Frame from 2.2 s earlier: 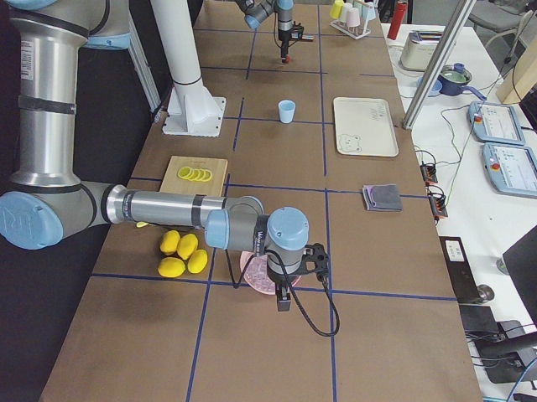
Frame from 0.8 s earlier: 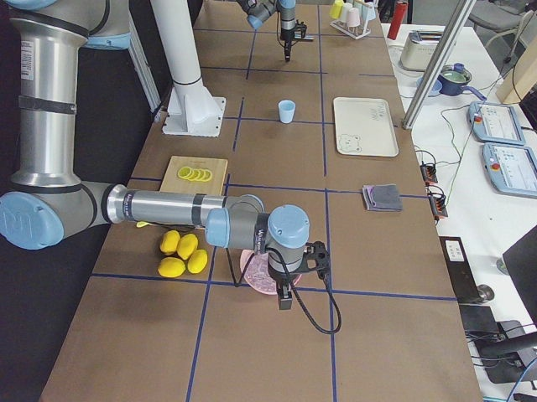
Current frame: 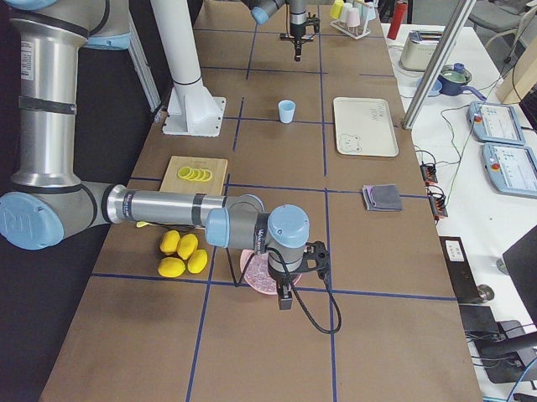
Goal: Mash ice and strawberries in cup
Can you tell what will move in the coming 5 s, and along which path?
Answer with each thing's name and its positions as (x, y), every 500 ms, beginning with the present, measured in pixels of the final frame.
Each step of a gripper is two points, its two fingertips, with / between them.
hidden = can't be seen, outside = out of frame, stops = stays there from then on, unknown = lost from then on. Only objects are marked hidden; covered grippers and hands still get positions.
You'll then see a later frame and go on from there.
robot's left gripper: (298, 60)/(298, 63) (294, 80)/(295, 84) (290, 98)/(292, 102) (289, 99)/(290, 104) (288, 88)/(288, 100) (306, 45)/(303, 54) (320, 6)/(316, 13) (310, 5)/(308, 11) (309, 19)/(308, 26) (307, 32)/(306, 39) (308, 35)/(306, 42)

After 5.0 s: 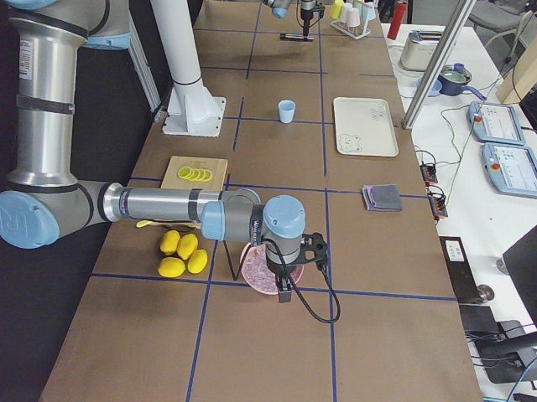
metal muddler with black tip: (297, 37) (298, 36) (300, 36) (310, 31) (322, 28) (317, 36) (312, 44) (305, 54) (297, 64) (290, 74) (293, 81)
robot's left gripper: (308, 35)/(306, 42) (307, 36)/(306, 43) (306, 39)/(306, 42) (317, 34)/(315, 36) (337, 24)/(335, 26) (335, 25)/(330, 27) (319, 42)/(313, 43) (308, 54)/(302, 55) (292, 64)/(286, 65) (295, 67)/(289, 68) (300, 74)/(295, 75)
robot's right gripper: (279, 265)/(283, 296) (279, 265)/(283, 295) (280, 263)/(284, 293) (280, 261)/(285, 291) (280, 261)/(285, 291) (280, 260)/(284, 290) (280, 260)/(285, 290) (281, 258)/(286, 288) stops

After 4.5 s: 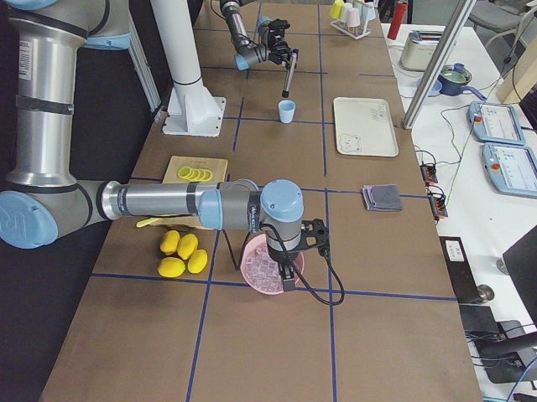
metal muddler with black tip: (290, 74) (293, 80) (293, 86) (291, 90) (290, 93) (290, 92) (293, 85) (296, 77) (298, 65) (299, 48) (303, 32)
robot's left gripper: (294, 67)/(288, 68) (300, 74)/(294, 75) (298, 81)/(292, 82) (294, 85)/(288, 86) (295, 87)/(289, 88) (296, 86)/(290, 87) (301, 74)/(296, 76) (306, 73)/(301, 75) (308, 63)/(304, 66) (312, 43)/(308, 47) (321, 21)/(317, 24)

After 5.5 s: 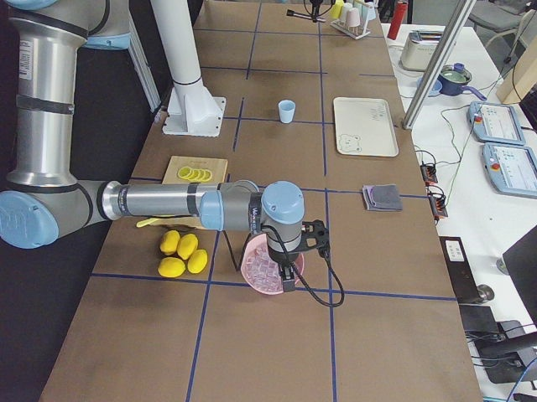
metal muddler with black tip: (306, 17) (301, 25) (299, 33) (296, 37) stops
robot's left gripper: (316, 20)/(315, 24) (309, 29)/(309, 32) (307, 37)/(306, 40) (304, 39)/(304, 41) (306, 33)/(304, 40) (310, 8)/(307, 15) outside outside stops

